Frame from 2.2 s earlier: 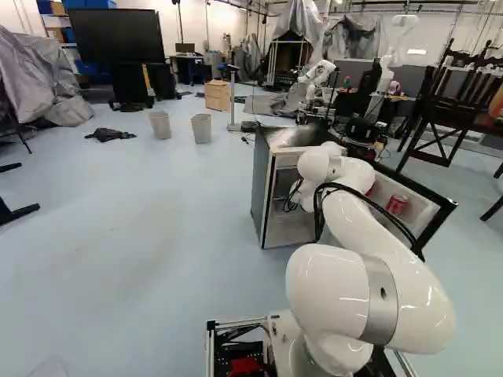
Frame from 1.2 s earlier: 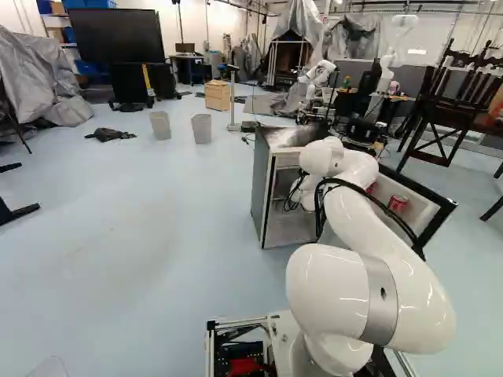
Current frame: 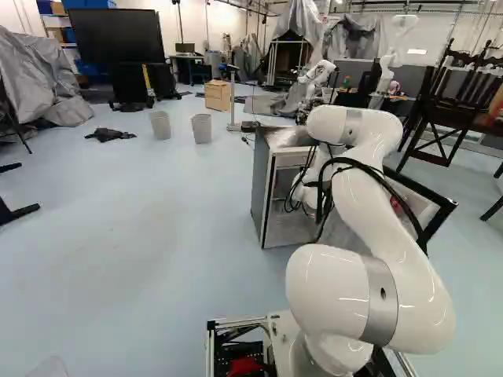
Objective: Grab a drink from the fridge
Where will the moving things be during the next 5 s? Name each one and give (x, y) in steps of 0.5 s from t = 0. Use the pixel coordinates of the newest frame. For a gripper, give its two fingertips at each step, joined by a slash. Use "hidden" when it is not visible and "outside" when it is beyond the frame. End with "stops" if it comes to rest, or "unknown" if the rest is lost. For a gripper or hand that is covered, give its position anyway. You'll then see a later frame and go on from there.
robot's right gripper: (307, 188)/(316, 189) (306, 188)/(315, 189) (304, 188)/(314, 189) (303, 186)/(313, 187) (302, 184)/(313, 184) (304, 176)/(315, 177) (305, 169)/(316, 170) (306, 163)/(318, 164) (305, 158)/(317, 159) (302, 149)/(313, 150) (297, 138)/(309, 139)

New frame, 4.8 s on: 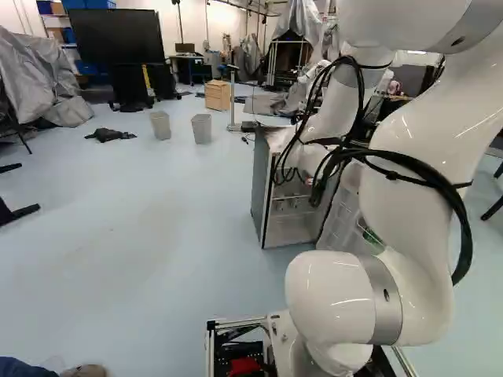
robot's right gripper: (299, 142)/(310, 143) (296, 131)/(307, 132) (291, 131)/(302, 131) (287, 132)/(297, 132) (286, 131)/(296, 131) (286, 132)/(295, 133) (282, 132)/(299, 133) (281, 134)/(308, 136) (295, 131)/(323, 135) (315, 133)/(345, 142) (327, 137)/(357, 149)

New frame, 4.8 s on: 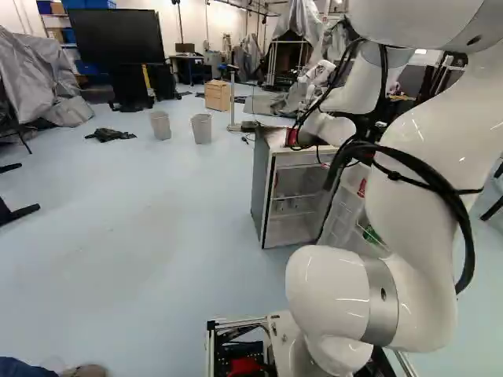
robot's right gripper: (323, 135)/(353, 146) (332, 141)/(363, 155) (343, 143)/(374, 161) (357, 143)/(388, 163) (369, 140)/(401, 161) (377, 135)/(410, 157) (381, 136)/(413, 157) (383, 140)/(414, 160) (384, 144)/(415, 163) (387, 146)/(418, 166) (392, 150)/(421, 169)

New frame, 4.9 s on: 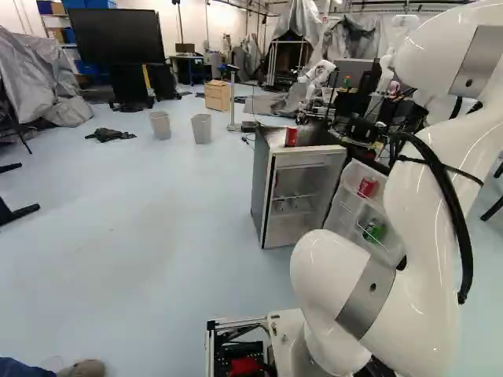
black mini fridge door: (380, 214) (380, 214) (380, 214) (380, 214) (380, 214) (376, 216) (365, 218) (348, 219) (332, 221) (315, 218) (310, 212)
robot's right gripper: (391, 149)/(421, 168) (393, 155)/(422, 174) (393, 162)/(420, 181) (390, 164)/(418, 183) (388, 166)/(416, 186) (383, 167)/(412, 188) (375, 168)/(404, 188) (368, 168)/(396, 189) (361, 170)/(390, 190) (359, 178)/(392, 197) (360, 193)/(399, 206)

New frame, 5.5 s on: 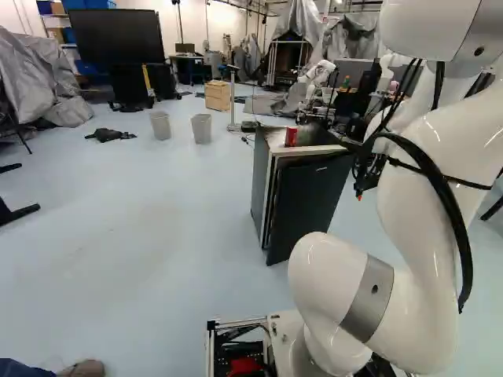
robot's right gripper: (359, 199)/(398, 205) (351, 195)/(387, 198) (339, 187)/(373, 189) (329, 179)/(361, 179) (319, 177)/(350, 177) (307, 177)/(338, 176) (297, 173)/(326, 171) (290, 171)/(319, 168) (289, 169)/(317, 166) stops

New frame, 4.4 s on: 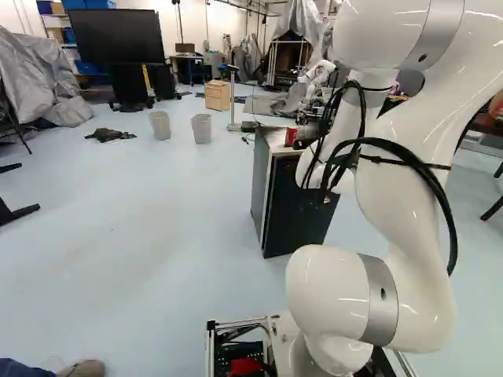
robot's right gripper: (288, 168)/(316, 164) (288, 167)/(315, 163) (287, 165)/(314, 162) (286, 164)/(313, 161) (286, 164)/(313, 160) (286, 166)/(314, 163) (286, 165)/(313, 162) (285, 164)/(312, 161) (286, 166)/(314, 163) (286, 156)/(315, 153) (283, 141)/(312, 139)

